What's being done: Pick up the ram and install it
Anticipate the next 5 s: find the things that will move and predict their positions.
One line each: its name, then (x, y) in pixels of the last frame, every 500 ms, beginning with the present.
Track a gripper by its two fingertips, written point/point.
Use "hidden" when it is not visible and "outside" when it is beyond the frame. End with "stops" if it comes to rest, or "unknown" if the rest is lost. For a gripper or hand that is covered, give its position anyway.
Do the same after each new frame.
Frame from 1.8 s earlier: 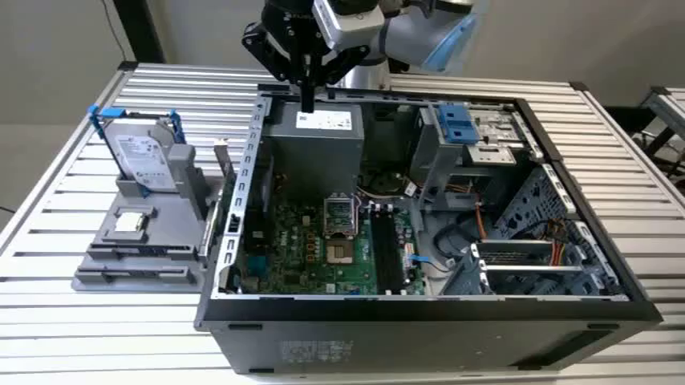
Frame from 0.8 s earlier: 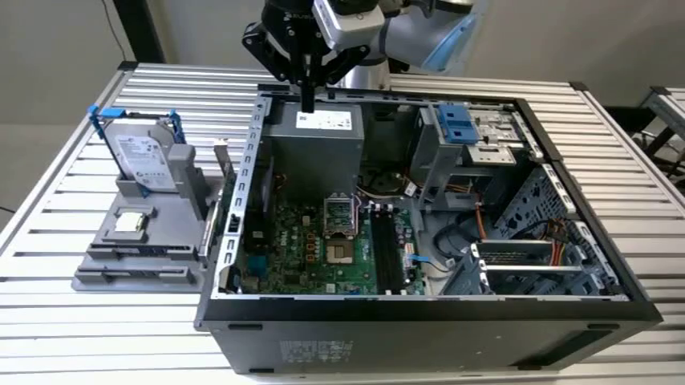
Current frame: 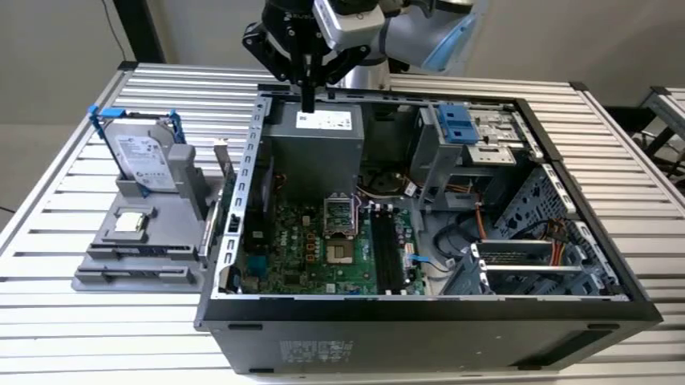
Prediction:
gripper: (310, 108)/(310, 108) (312, 104)/(312, 104) (304, 104)/(304, 104) (290, 103)/(290, 103) (279, 103)/(279, 103) (277, 103)/(277, 103) (273, 103)/(273, 103) (265, 102)/(265, 102) (258, 102)/(258, 102) (251, 102)/(251, 102) (243, 102)/(243, 102)

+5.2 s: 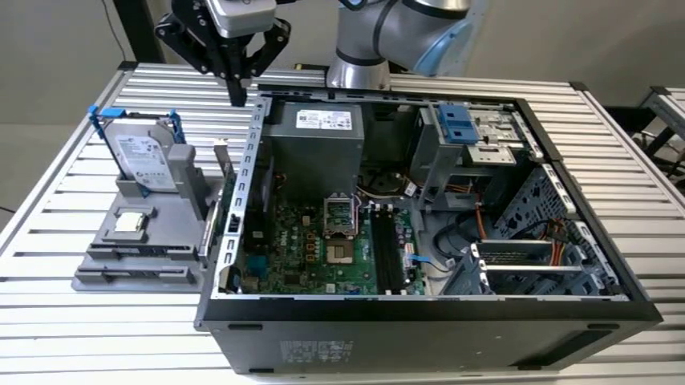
gripper: (240, 102)/(240, 102) (232, 101)/(232, 101) (224, 101)/(224, 101) (216, 101)/(216, 101) (208, 100)/(208, 100) (200, 100)/(200, 100) (191, 100)/(191, 100) (182, 100)/(182, 100) (170, 99)/(170, 99) (155, 99)/(155, 99) (139, 98)/(139, 98)

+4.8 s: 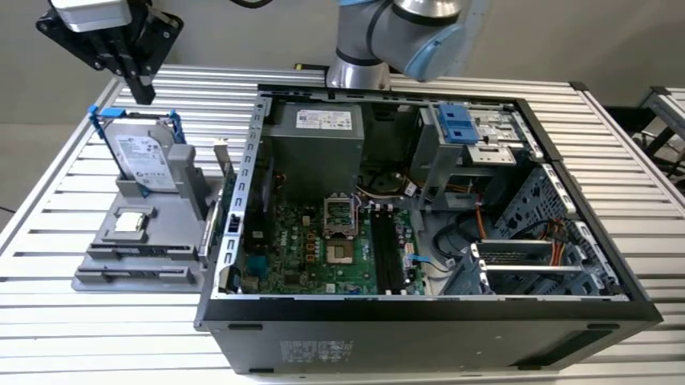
gripper: (145, 99)/(145, 99) (129, 98)/(129, 98) (112, 98)/(112, 98) (97, 97)/(97, 97) (82, 96)/(82, 96) (72, 96)/(72, 96) (76, 97)/(76, 97) (74, 104)/(74, 104) (65, 116)/(65, 116) (56, 130)/(56, 130) (48, 141)/(48, 141)

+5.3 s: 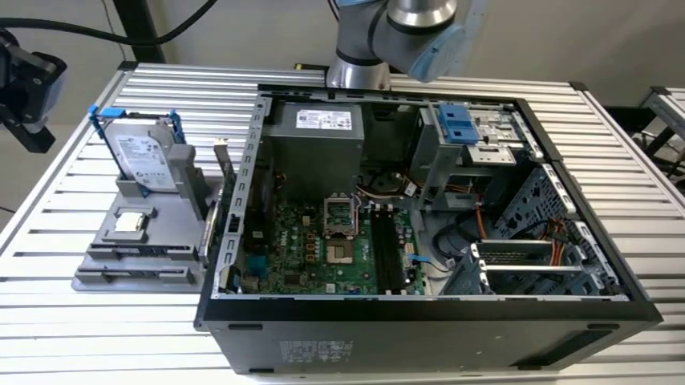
gripper: (44, 147)/(44, 147) (37, 157)/(37, 157) (34, 162)/(34, 162) stops

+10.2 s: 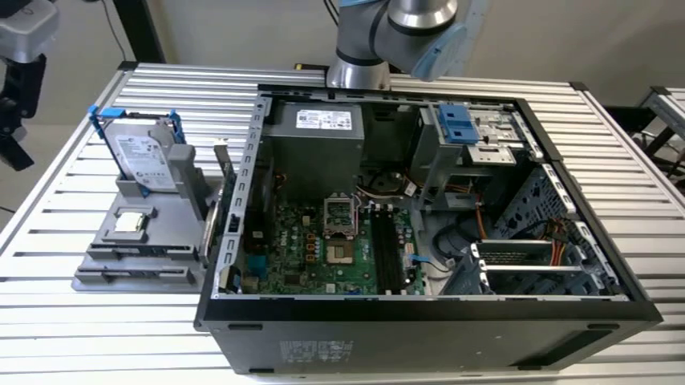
gripper: (22, 162)/(22, 162) (21, 162)/(21, 162) (20, 162)/(20, 162) (19, 163)/(19, 163) (18, 163)/(18, 163) (21, 164)/(21, 164) (28, 165)/(28, 165) (31, 165)/(31, 165) (32, 165)/(32, 165) stops

